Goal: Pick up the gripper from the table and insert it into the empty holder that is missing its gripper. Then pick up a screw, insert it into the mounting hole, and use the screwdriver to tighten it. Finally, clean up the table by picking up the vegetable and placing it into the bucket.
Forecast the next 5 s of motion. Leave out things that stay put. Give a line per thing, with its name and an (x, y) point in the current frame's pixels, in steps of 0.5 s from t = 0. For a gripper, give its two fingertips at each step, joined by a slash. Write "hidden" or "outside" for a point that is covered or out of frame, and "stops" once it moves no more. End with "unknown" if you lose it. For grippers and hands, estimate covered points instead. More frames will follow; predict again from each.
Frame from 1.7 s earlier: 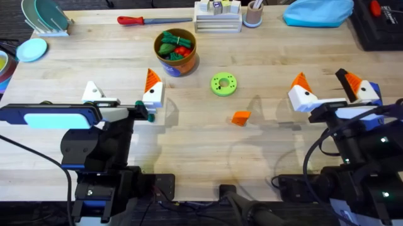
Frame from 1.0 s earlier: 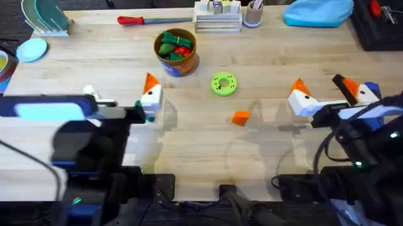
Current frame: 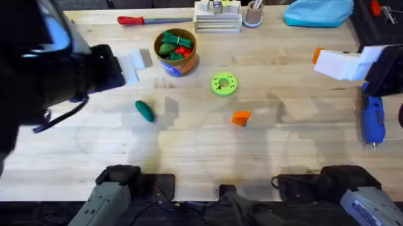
green toy cucumber: (145, 111) (143, 113) (141, 114) (133, 117) (136, 115) (139, 114) hidden hidden (139, 114) stops
left gripper: (112, 56)/(145, 58) (121, 81)/(147, 81) (129, 106)/(149, 103) (151, 81)/(169, 86) (200, 38)/(217, 53) (212, 20)/(247, 38) (206, 42)/(260, 90) (198, 65)/(251, 113) (190, 85)/(238, 127) (186, 93)/(233, 132) (186, 93)/(233, 132)
right gripper: (317, 48)/(364, 46) (317, 49)/(364, 46) (317, 49)/(364, 46) (317, 50)/(363, 46) (317, 50)/(363, 46) (317, 50)/(363, 46) (317, 50)/(363, 46) (317, 50)/(363, 46) (317, 50)/(363, 46) (297, 67)/(338, 59) (265, 96)/(296, 79)

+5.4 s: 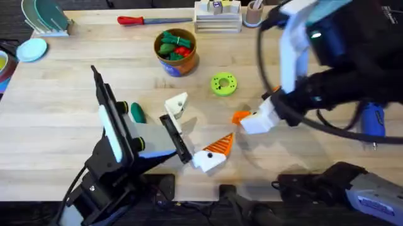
orange gripper finger: (241, 118) (241, 118) (241, 118) (236, 112) (215, 88) (198, 92) (195, 95) (191, 102) (187, 99) (183, 100) (182, 100)
left gripper: (186, 93)/(233, 132) (186, 93)/(233, 132) (186, 93)/(233, 132) (186, 93)/(233, 132) (186, 93)/(233, 132) (185, 91)/(231, 129) (182, 90)/(230, 126) (180, 91)/(228, 122) (177, 90)/(226, 118) (175, 89)/(224, 116) (174, 89)/(224, 115)
right gripper: (239, 119)/(263, 95) (238, 120)/(255, 102) (236, 120)/(247, 109) (230, 114)/(236, 110) (209, 90)/(214, 91) (195, 90)/(201, 97) (193, 92)/(198, 100) (189, 99)/(193, 106) (184, 96)/(189, 103) (177, 98)/(182, 104) (175, 99)/(182, 105)

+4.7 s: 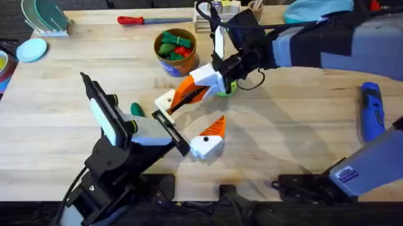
orange gripper finger: (182, 100) (182, 100) (183, 100) (186, 102) (190, 104) stops
lime green screw holder ring: (224, 83) (224, 83) (224, 83) (224, 83) (224, 83) (224, 83) (224, 83) (224, 83) (224, 84) (225, 84) (233, 81)
left gripper: (174, 89)/(224, 115) (174, 89)/(224, 116) (175, 89)/(225, 116) (188, 93)/(228, 120) (207, 100)/(231, 126) stops
right gripper: (175, 99)/(180, 104) (175, 99)/(183, 106) (175, 99)/(185, 106) (178, 92)/(189, 103) (190, 75)/(205, 87) (210, 51)/(231, 55) (212, 83)/(230, 82) (216, 89)/(225, 85) (217, 89)/(224, 86) (219, 89)/(223, 87) (226, 83)/(229, 82)

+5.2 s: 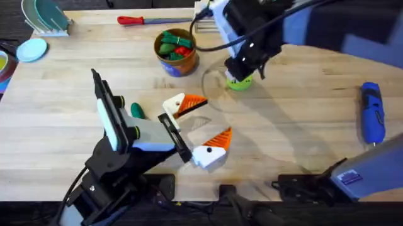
left gripper: (208, 100)/(231, 126) (208, 100)/(231, 126) (210, 102)/(232, 130) (212, 104)/(234, 134) stops
right gripper: (231, 79)/(234, 78) (232, 75)/(236, 73) (214, 87)/(217, 85) (195, 98)/(198, 97) (180, 108)/(183, 107) (180, 108)/(183, 106) (181, 108)/(184, 106) (180, 107)/(184, 104) (173, 106)/(187, 96) (167, 104)/(190, 88) (230, 110)/(259, 86)

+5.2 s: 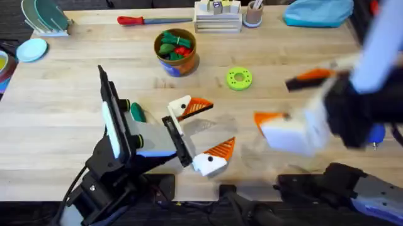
orange gripper finger: (196, 108) (200, 114) (205, 121) stops
small black screw: (183, 106) (187, 113) (191, 121) stops
blue electric screwdriver: (373, 115) (373, 115) (373, 115) hidden (373, 115) (373, 115) (373, 115) (373, 115) (371, 115) (367, 108) (379, 80)
left gripper: (213, 105)/(235, 136) (217, 110)/(230, 129) (222, 117)/(225, 122) stops
right gripper: (254, 113)/(286, 85) (268, 148)/(288, 109) (275, 140)/(298, 102) (312, 95)/(345, 75) (354, 76)/(390, 72) (355, 93)/(392, 99) (353, 97)/(389, 106) (350, 96)/(384, 103) (353, 98)/(381, 104) (360, 89)/(379, 98) (379, 56)/(390, 66)

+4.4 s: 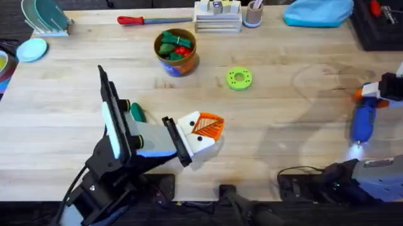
blue electric screwdriver: (365, 114) (377, 85) (389, 57) (358, 46) (298, 47) (245, 46) (216, 49) (213, 58) (209, 59) (206, 62) (207, 59)
right gripper: (356, 95)/(377, 104) (375, 63)/(388, 72) (395, 31)/(399, 40) (366, 21)/(373, 24) (303, 26)/(324, 18) (243, 32)/(272, 15) (206, 40)/(236, 21) (202, 49)/(230, 30) (198, 51)/(226, 31) (196, 51)/(223, 33) (196, 49)/(225, 30)

